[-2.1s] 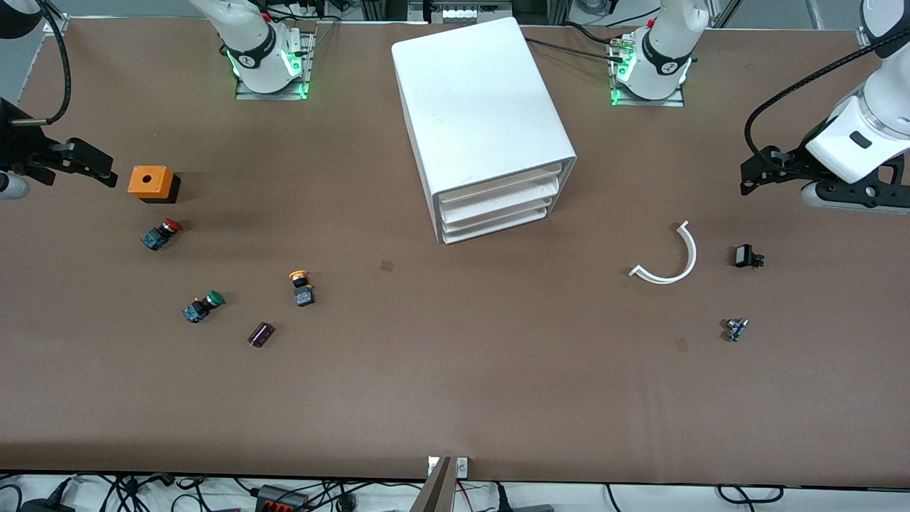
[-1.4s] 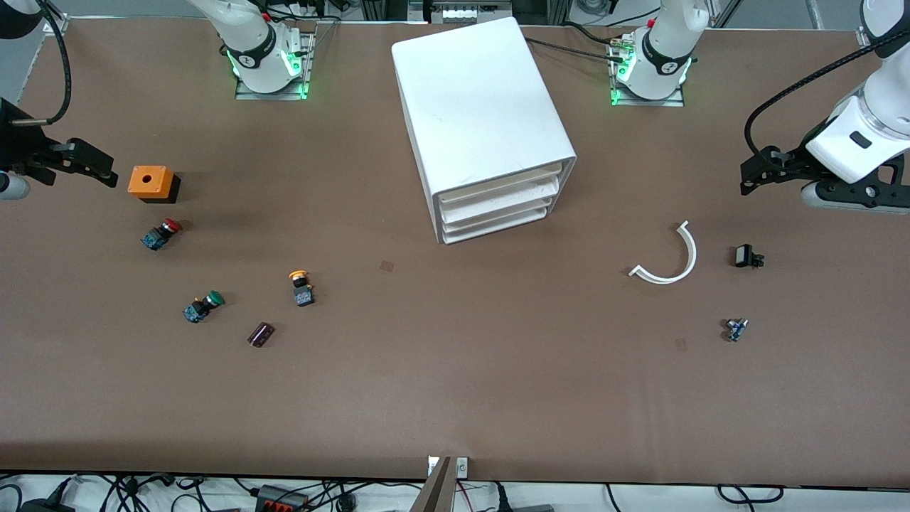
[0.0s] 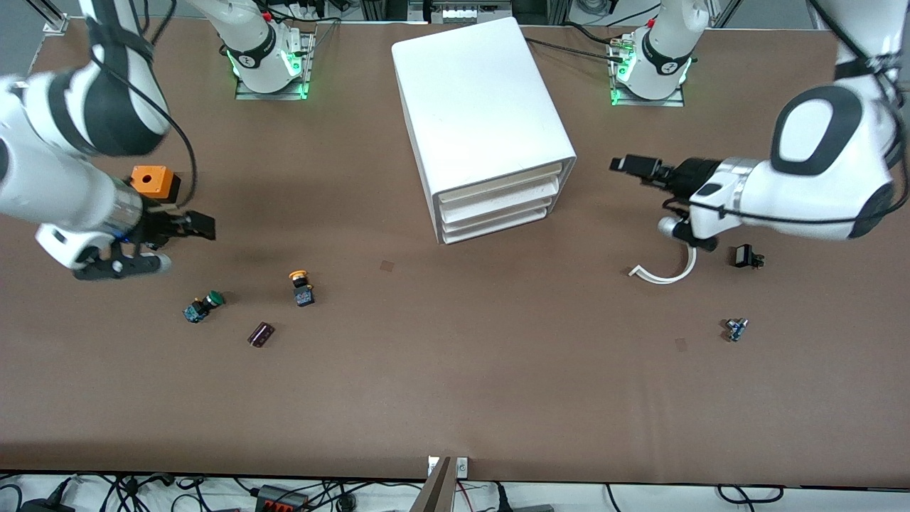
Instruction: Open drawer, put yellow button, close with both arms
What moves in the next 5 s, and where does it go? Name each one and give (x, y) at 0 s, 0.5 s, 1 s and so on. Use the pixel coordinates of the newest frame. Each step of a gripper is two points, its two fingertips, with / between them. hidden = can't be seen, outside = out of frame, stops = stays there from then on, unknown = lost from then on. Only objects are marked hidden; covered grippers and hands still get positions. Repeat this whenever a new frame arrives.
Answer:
yellow push button: (301, 289) (301, 289) (301, 289) (301, 289) (301, 289) (307, 284) (323, 272) (360, 247) (429, 223) (489, 208) (512, 206)
white plastic drawer: (485, 121) (485, 121) (485, 121) (485, 121) (488, 134) (493, 149) (499, 167) (503, 181) stops
robot's left gripper: (611, 165)/(639, 179) (557, 189)/(567, 211) (533, 176)/(539, 196) (525, 173)/(527, 182) (524, 176)/(525, 180) (542, 222)/(542, 226) (553, 240)/(555, 253) (604, 228)/(628, 241) (675, 238)/(719, 247) (724, 250)/(778, 258) (739, 244)/(795, 252)
robot's right gripper: (164, 241)/(211, 236) (225, 269)/(267, 261) (260, 284)/(298, 276) (276, 287)/(312, 278) (281, 292)/(313, 284) (289, 298)/(305, 295) (278, 310)/(296, 304) (343, 269)/(364, 263) (448, 217)/(469, 210) (488, 217)/(508, 212) (498, 210)/(517, 205)

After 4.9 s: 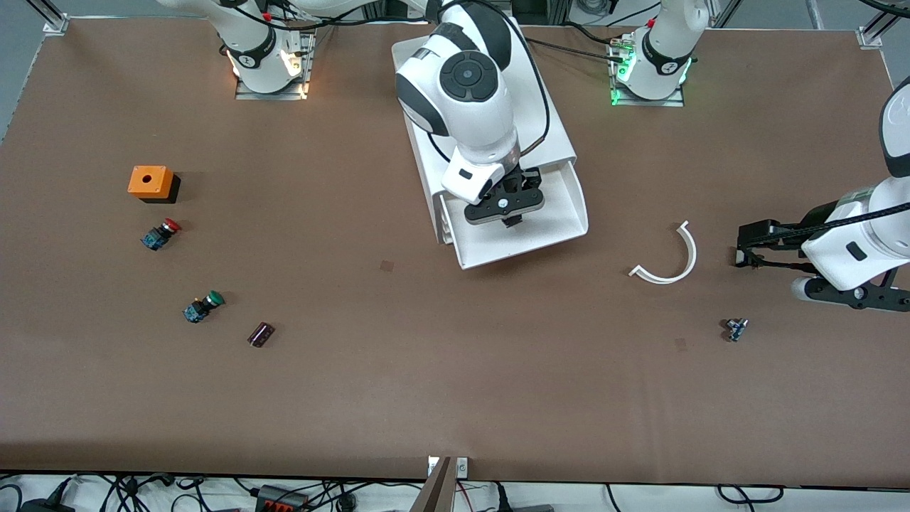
white plastic drawer: (503, 181) (503, 181) (503, 181) (503, 181) (503, 181) (503, 181) (503, 180) (498, 163) (492, 146) (487, 131) (485, 122)
robot's left gripper: (740, 244)/(796, 252) (739, 244)/(795, 252) (744, 245)/(800, 252) (739, 244)/(795, 251) (699, 269)/(750, 271) (596, 281)/(642, 273) (526, 278)/(568, 269) (501, 244)/(542, 237) (491, 206)/(532, 202) (491, 201)/(533, 197) (571, 246)/(616, 238)
robot's right gripper: (498, 212)/(517, 208) (496, 208)/(514, 204) (488, 208)/(523, 200) (478, 218)/(524, 208) (384, 258)/(436, 254) (249, 273)/(304, 271) (145, 268)/(201, 274) (41, 253)/(96, 259) (32, 234)/(91, 237) (56, 202)/(111, 204) (68, 180)/(121, 182)

